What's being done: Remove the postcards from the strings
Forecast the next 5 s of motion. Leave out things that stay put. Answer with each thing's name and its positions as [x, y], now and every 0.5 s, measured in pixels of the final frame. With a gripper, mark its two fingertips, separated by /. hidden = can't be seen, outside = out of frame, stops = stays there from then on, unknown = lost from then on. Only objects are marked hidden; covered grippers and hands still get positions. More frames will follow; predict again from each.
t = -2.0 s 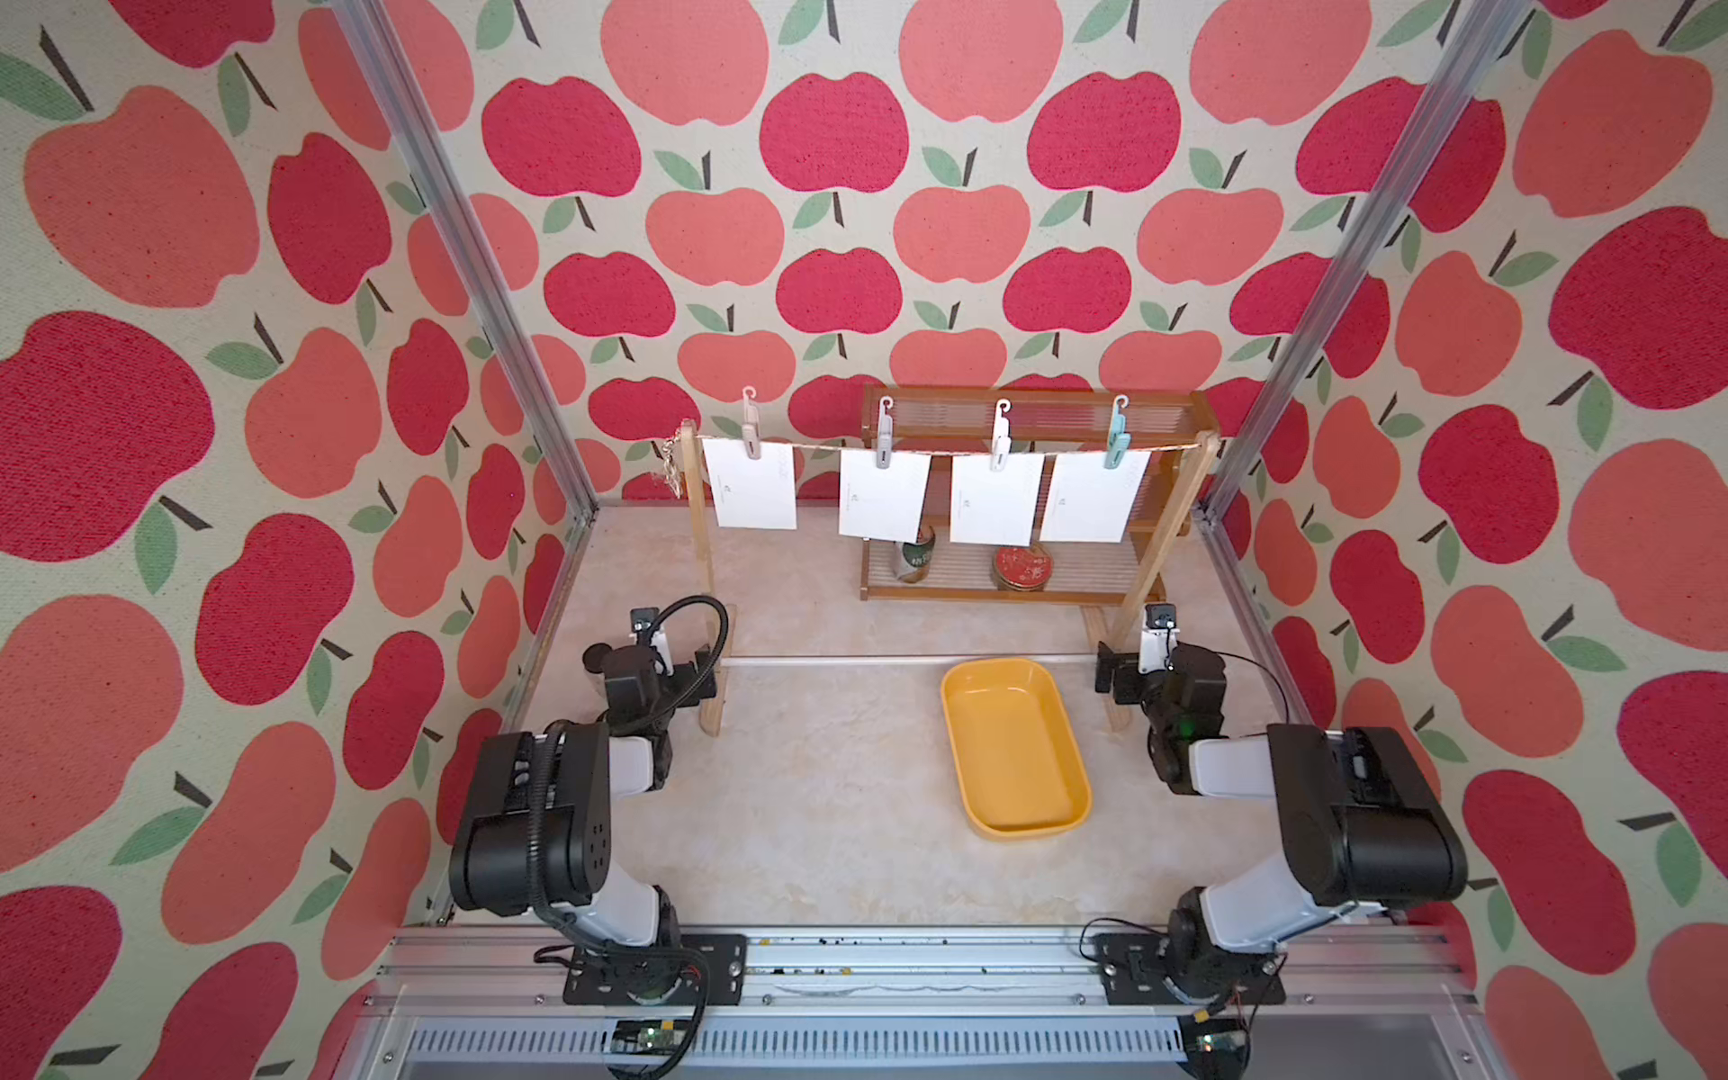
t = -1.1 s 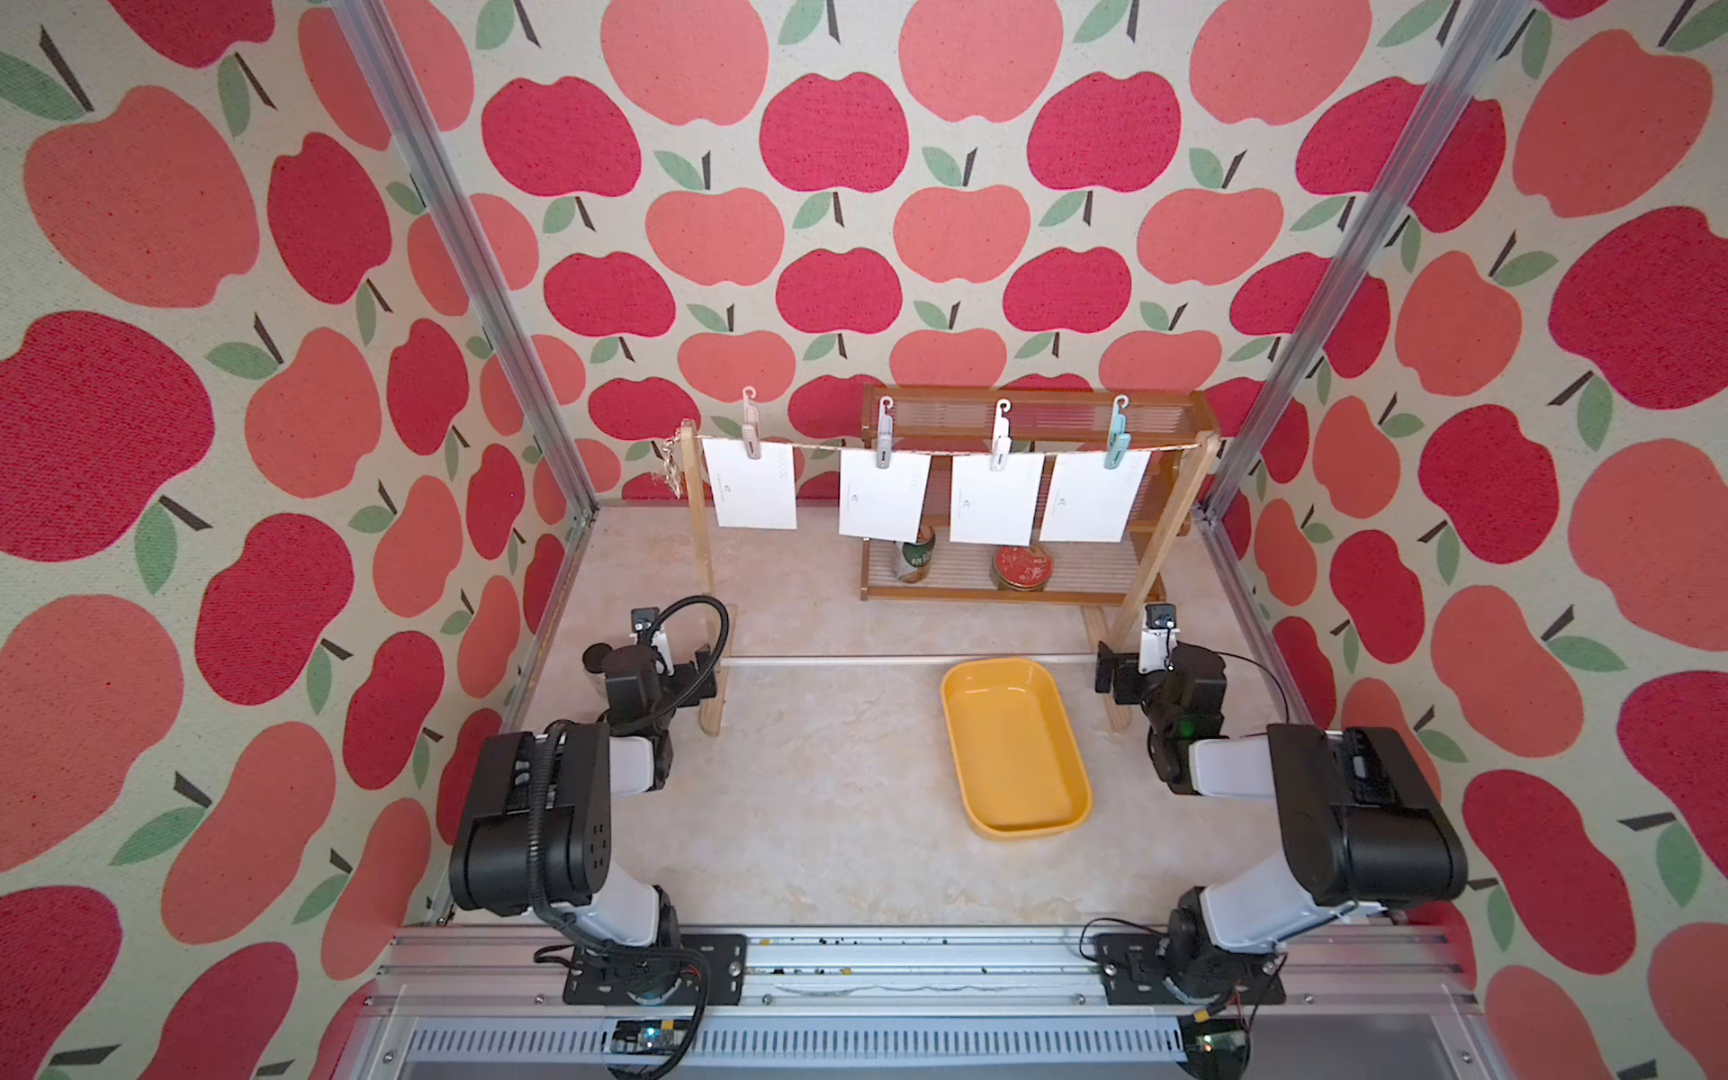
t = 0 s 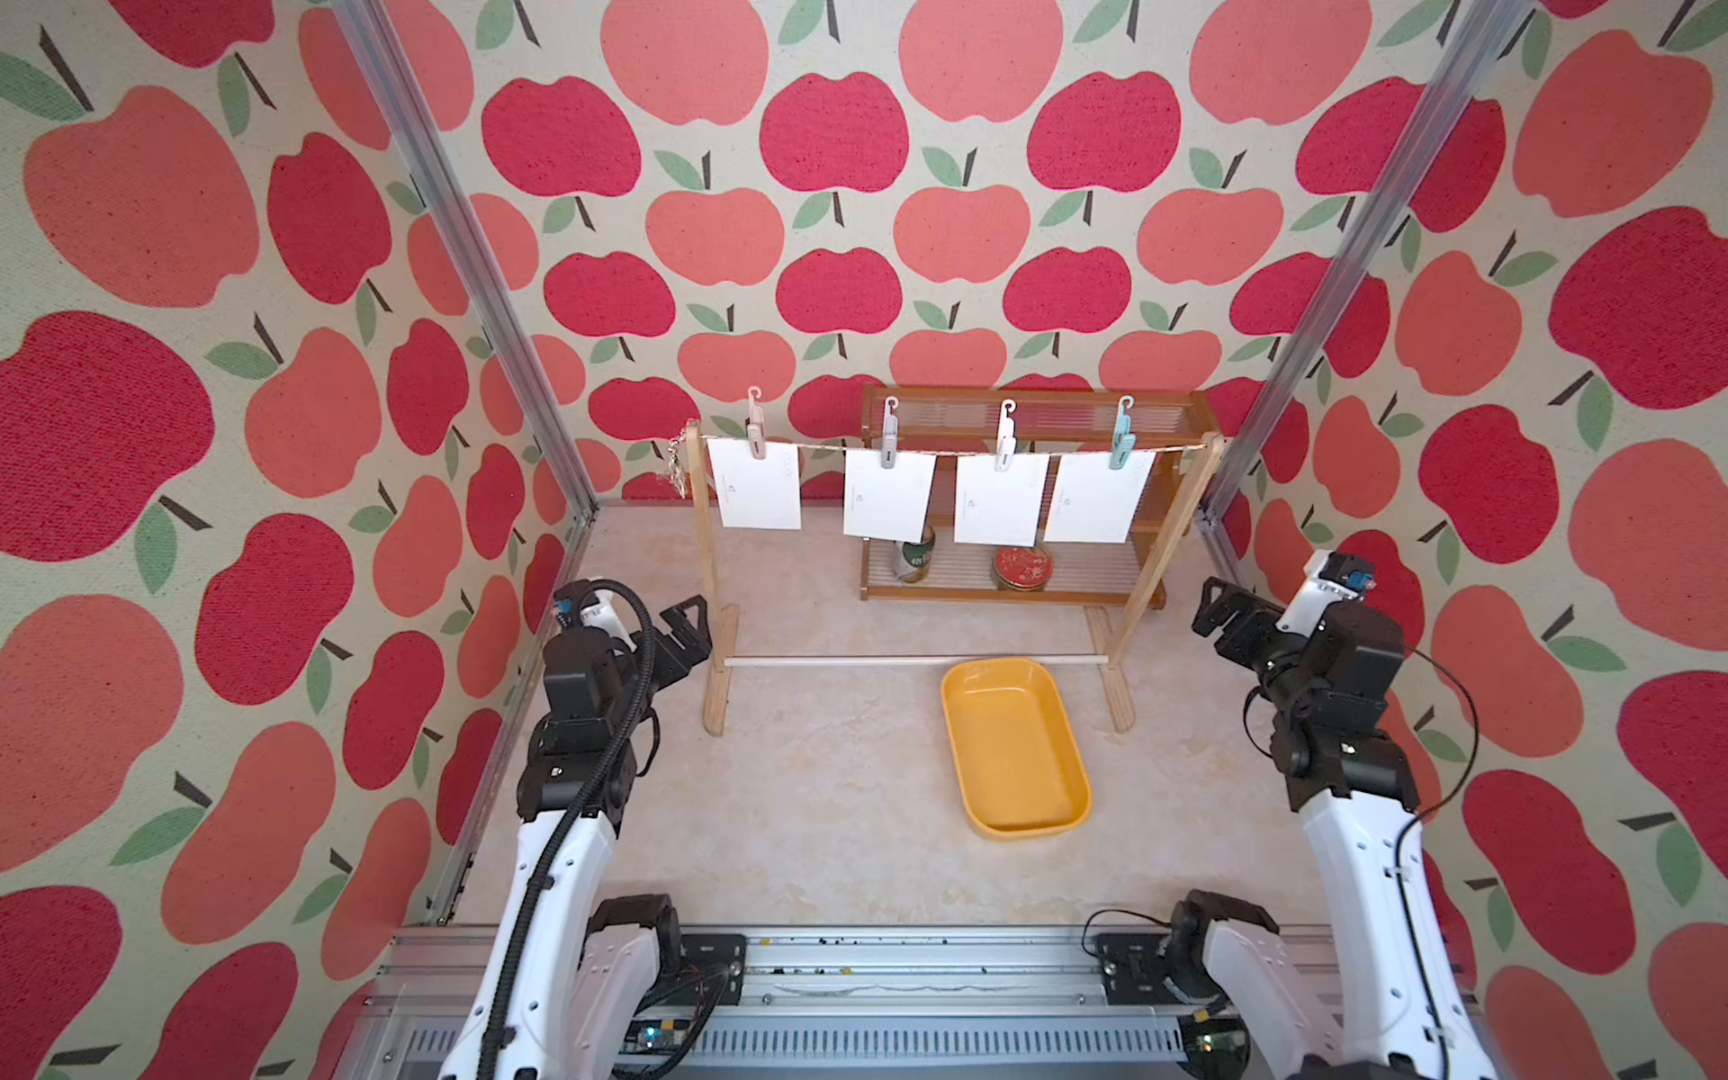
white postcard: [999, 499] [999, 499] [999, 499] [1001, 478] [1000, 466] [998, 458] [1005, 453] stops
robot's left gripper: [644, 635]/[699, 603] [851, 601]/[916, 617] [942, 551]/[1003, 574] [997, 525]/[1057, 545] [1025, 518]/[1087, 542] [1044, 519]/[1101, 546] [1017, 499]/[1077, 522] [1065, 518]/[1097, 536] [1084, 536]/[1085, 536] [1072, 534]/[1073, 535] [1063, 535]/[1064, 536]
robot's right gripper: [1209, 582]/[1279, 615] [1205, 546]/[1272, 564] [1178, 494]/[1248, 490] [1150, 461]/[1216, 449] [1155, 448]/[1221, 433] [1154, 449]/[1220, 433] [1154, 449]/[1219, 433] [1154, 450]/[1218, 433] [1157, 435]/[1217, 419] [1133, 419]/[1184, 405] [1126, 399]/[1168, 392]

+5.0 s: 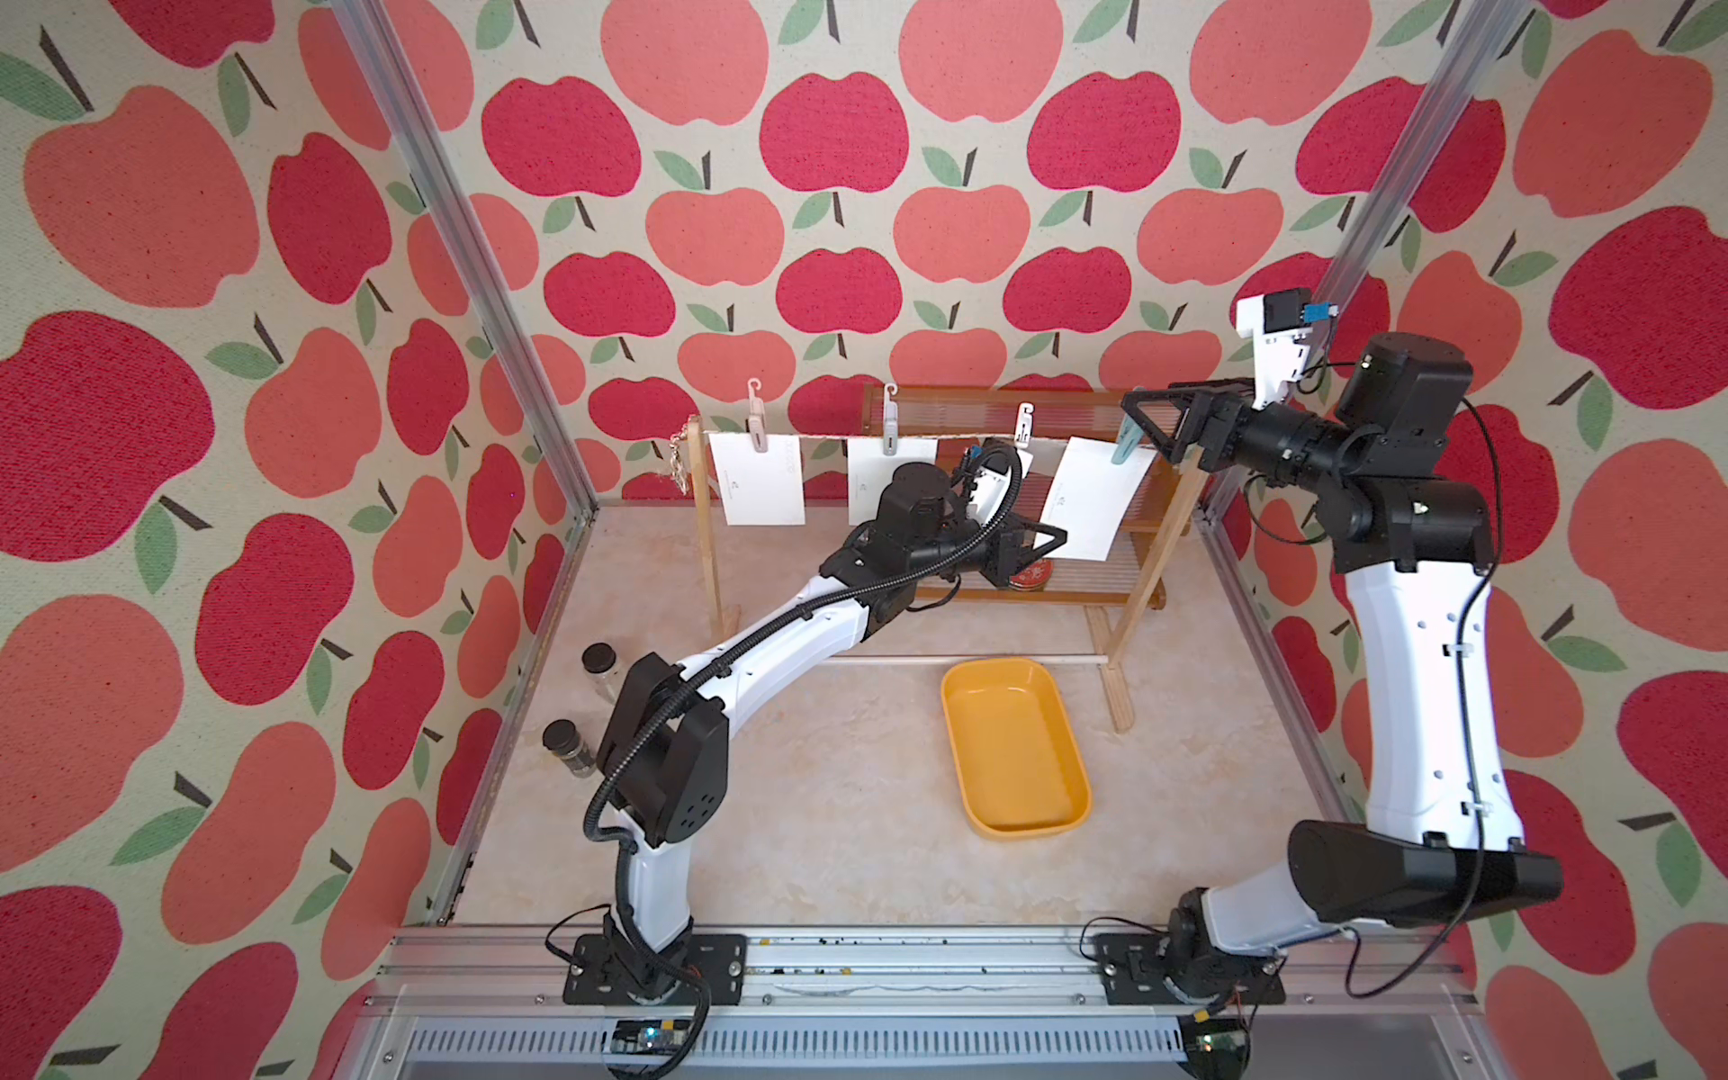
robot's left gripper: [1063, 535]/[1064, 536] [1061, 533]/[1062, 534] [1061, 532]/[1062, 532] [1059, 539]/[1060, 540] [1057, 532]/[1058, 532] [1054, 513]/[1055, 514] stops
robot's right gripper: [1126, 399]/[1168, 392] [1117, 398]/[1152, 389] [1112, 384]/[1151, 379] [1121, 368]/[1162, 361] [1099, 385]/[1128, 383] [1111, 393]/[1134, 386] [1114, 400]/[1133, 390] [1122, 397]/[1137, 386] [1122, 396]/[1135, 386] [1115, 397]/[1125, 388] [1114, 392]/[1120, 387]

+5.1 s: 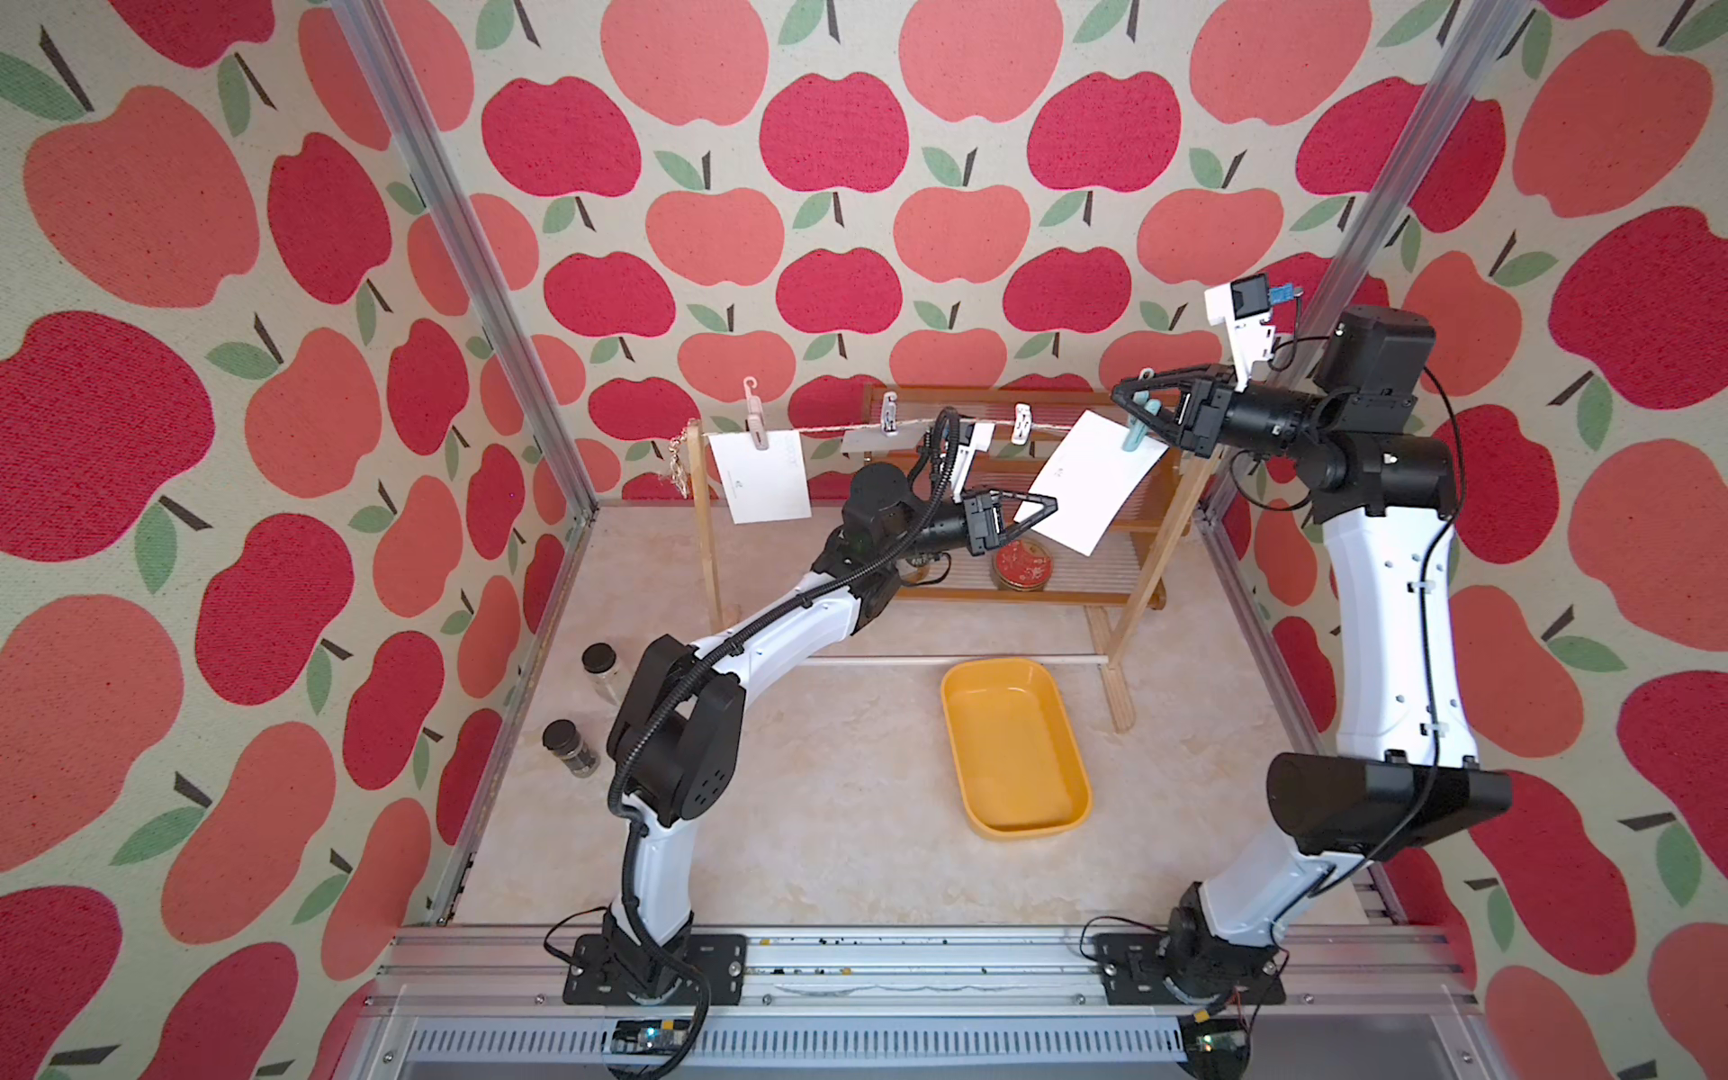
white postcard: [1091, 481] [1088, 481] [1085, 478] [1084, 477] [1082, 476] [1080, 477] [1081, 475] [1083, 475] [1080, 491] [1078, 531] [1057, 581]
white postcard: [1018, 437] [1015, 437] [1018, 437] [1017, 436] [1015, 438] [1016, 445] [1018, 445] [1018, 445] [1013, 454] [1011, 479] [1012, 492]
robot's left gripper: [1054, 504]/[1054, 504] [1052, 502]/[1052, 502] [1051, 494]/[1051, 494] [1047, 490]/[1048, 490] [1046, 487]/[1046, 487] [1045, 486]/[1045, 485] [1045, 482]/[1045, 481] [1045, 480]/[1046, 480] [1048, 495]/[1048, 495] [1044, 528]/[1044, 528] [1032, 567]/[1033, 566]
robot's right gripper: [1113, 392]/[1120, 387] [1109, 396]/[1117, 387] [1107, 399]/[1115, 390] [1106, 401]/[1115, 390] [1109, 400]/[1116, 390] [1105, 400]/[1113, 389] [1105, 401]/[1111, 391] [1105, 398]/[1110, 391] [1106, 392]/[1111, 386] [1123, 368]/[1131, 364] [1138, 366]/[1147, 362]

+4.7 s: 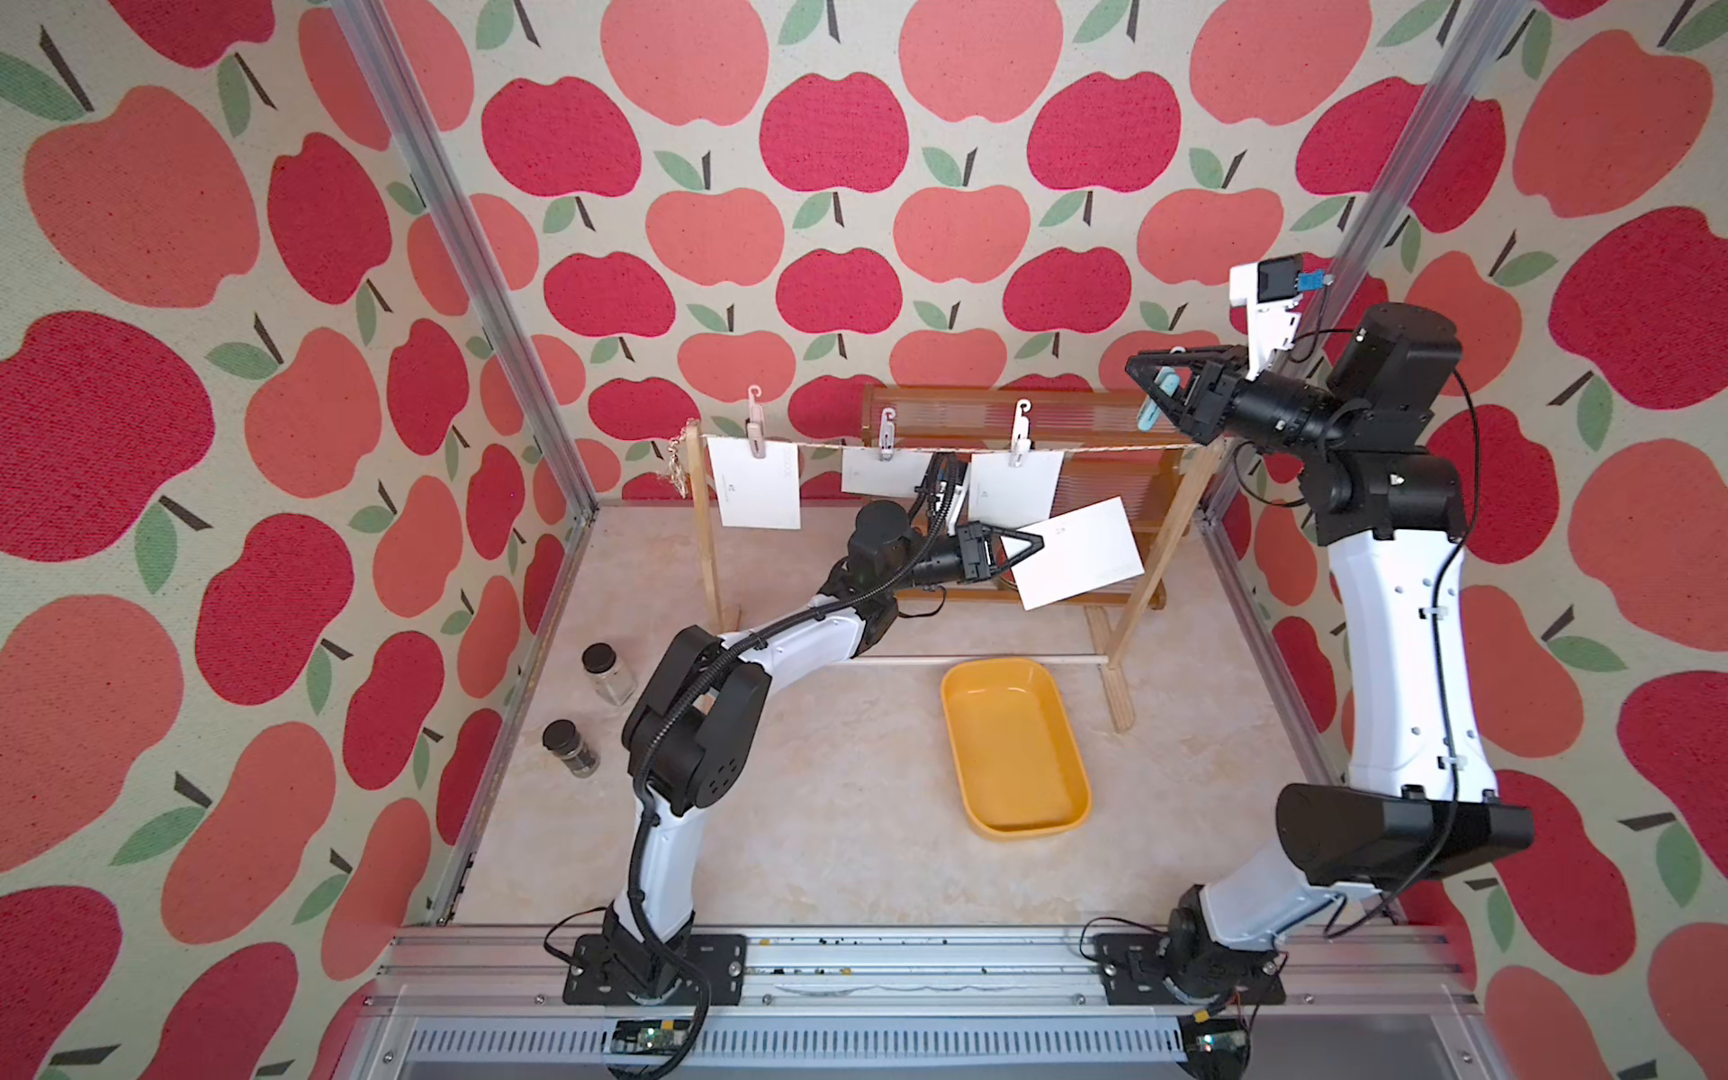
white postcard: [1075, 553] [1046, 599] [1010, 656] [939, 692] [886, 729] [880, 759] [896, 767] stops
teal clothespin: [1161, 391] [1168, 408] [1164, 443] [1110, 563] [1063, 654] [1034, 704] [1011, 734] [990, 739] stops
robot's left gripper: [1042, 543]/[1042, 543] [1024, 582]/[1025, 582] [985, 637]/[987, 636] [929, 685]/[930, 685] [852, 712]/[854, 712] [810, 750]/[838, 739] [790, 728]/[830, 714] [848, 678]/[890, 674] [881, 642]/[924, 644] [929, 580]/[977, 584] [953, 529]/[996, 531]
robot's right gripper: [1129, 363]/[1137, 359] [1145, 371]/[1155, 366] [1130, 410]/[1139, 404] [1070, 533]/[1079, 525] [1025, 632]/[1033, 625] [990, 681]/[999, 675] [983, 716]/[997, 712] [977, 712]/[1004, 705] [993, 673]/[1035, 658] [1018, 634]/[1075, 605] [1026, 625]/[1080, 589]

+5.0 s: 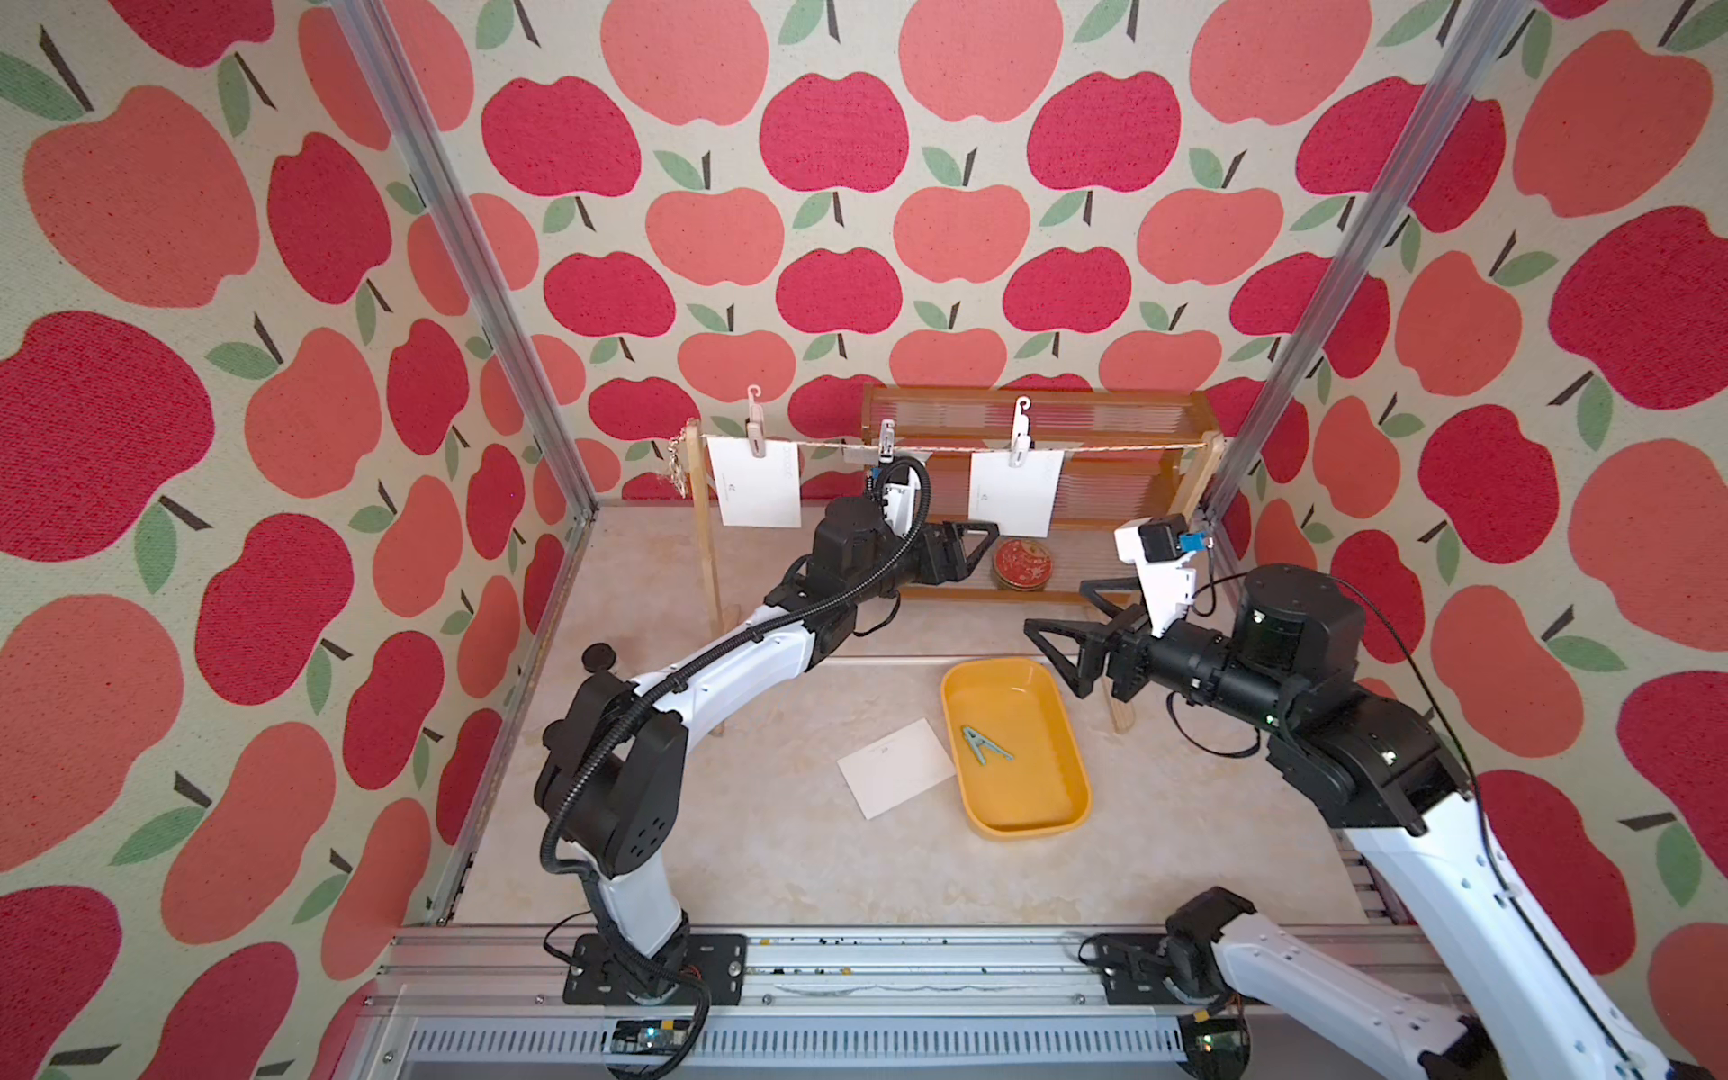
robot's left gripper: [952, 530]/[996, 531] [997, 525]/[1014, 530] [999, 531]/[1000, 532] [986, 539]/[987, 540] [982, 541]/[984, 542] [984, 541]/[985, 541] [983, 533]/[984, 533] stops
robot's right gripper: [1027, 624]/[1080, 589] [1025, 627]/[1077, 591] [1017, 594]/[1069, 561] [1033, 458]/[1086, 435] [1042, 389]/[1078, 394] [1001, 378]/[1027, 386] [979, 406]/[996, 409] [993, 400]/[1006, 398] [1005, 400]/[1016, 397] stops

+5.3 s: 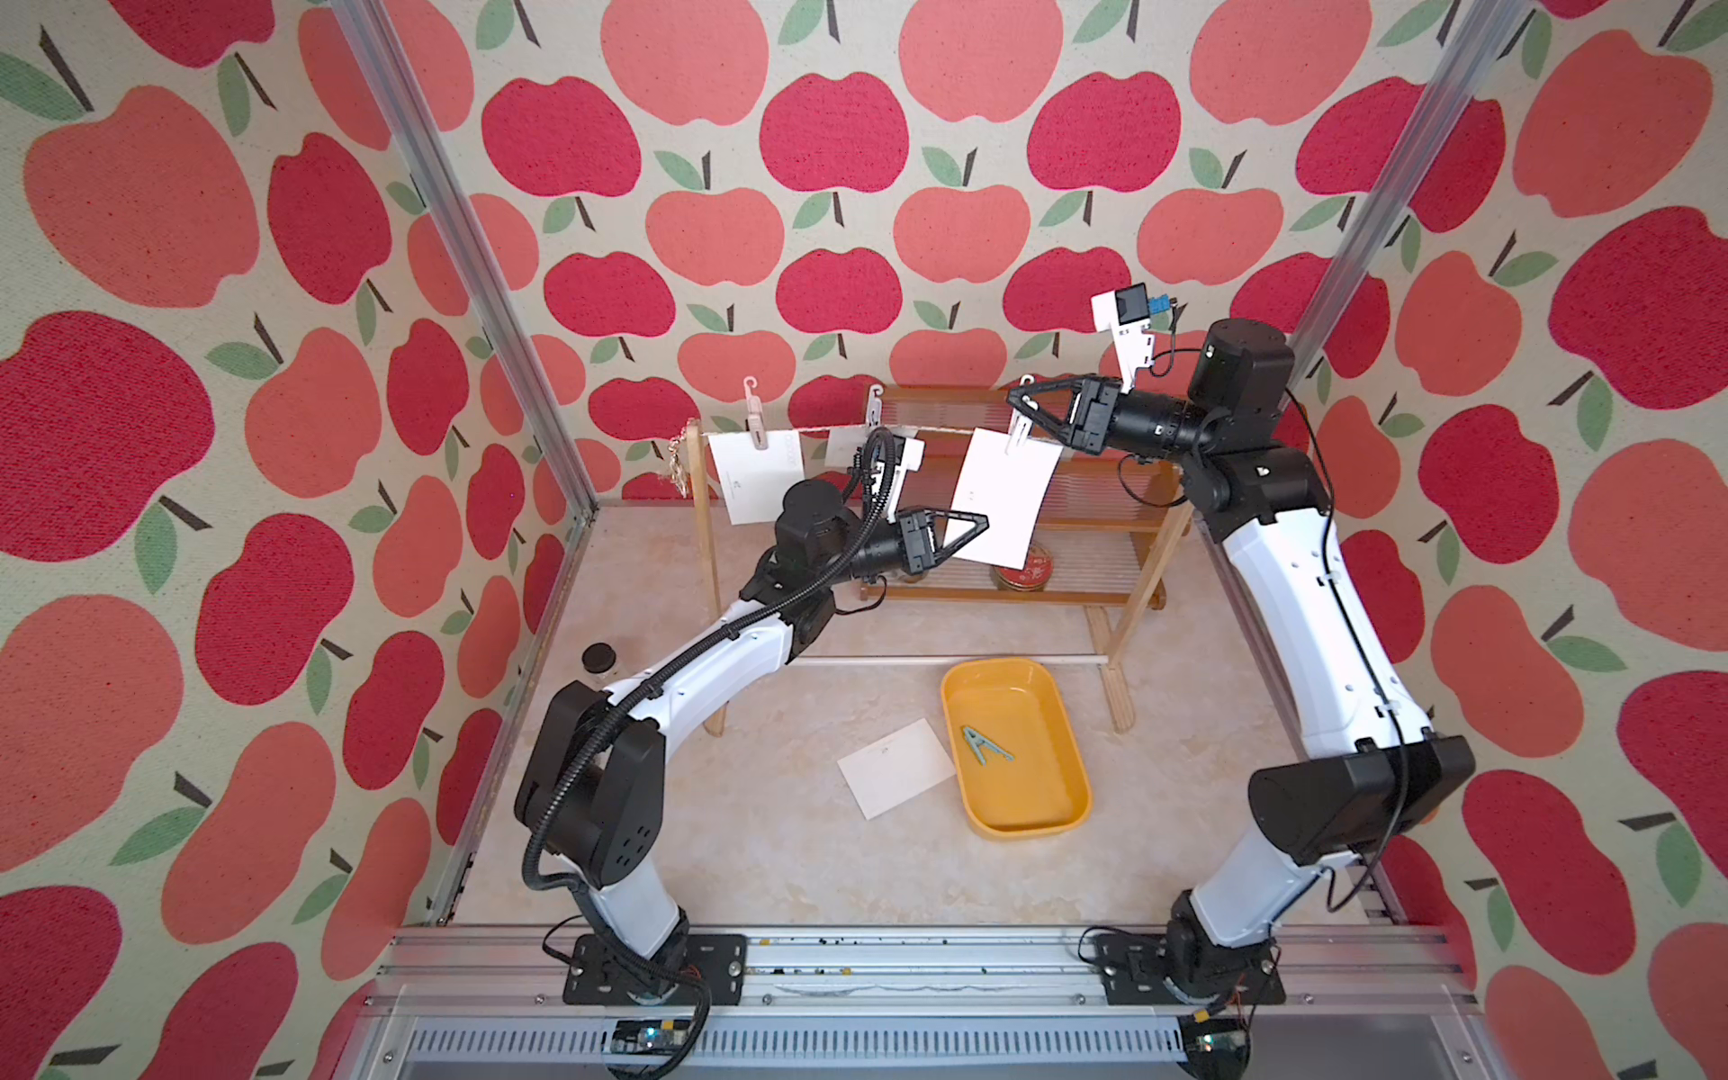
white postcard: [1002, 497] [1004, 510] [1007, 543] [989, 588] [937, 630] [866, 679] [827, 731] [818, 756] stops
white clothespin: [1023, 413] [1029, 408] [1042, 394] [1056, 387] [1057, 391] [1061, 390] [1061, 399] [1061, 408] [1056, 418] [1039, 551] [1022, 684]
robot's left gripper: [984, 522]/[985, 522] [989, 534]/[990, 534] [988, 559]/[988, 559] [970, 595]/[971, 595] [917, 632]/[919, 632] [845, 682]/[846, 682] [809, 733]/[811, 732] [758, 764]/[794, 741] [747, 739]/[785, 716] [809, 687]/[851, 678] [828, 677]/[871, 671]
robot's right gripper: [1009, 395]/[1015, 393] [1018, 384]/[1026, 384] [1033, 370]/[1043, 369] [1049, 360]/[1060, 359] [1047, 368]/[1058, 368] [1055, 365]/[1066, 364] [1053, 372]/[1064, 371] [1052, 381]/[1063, 380] [1047, 393]/[1058, 392] [1031, 561]/[1042, 556] [1015, 691]/[1028, 689]

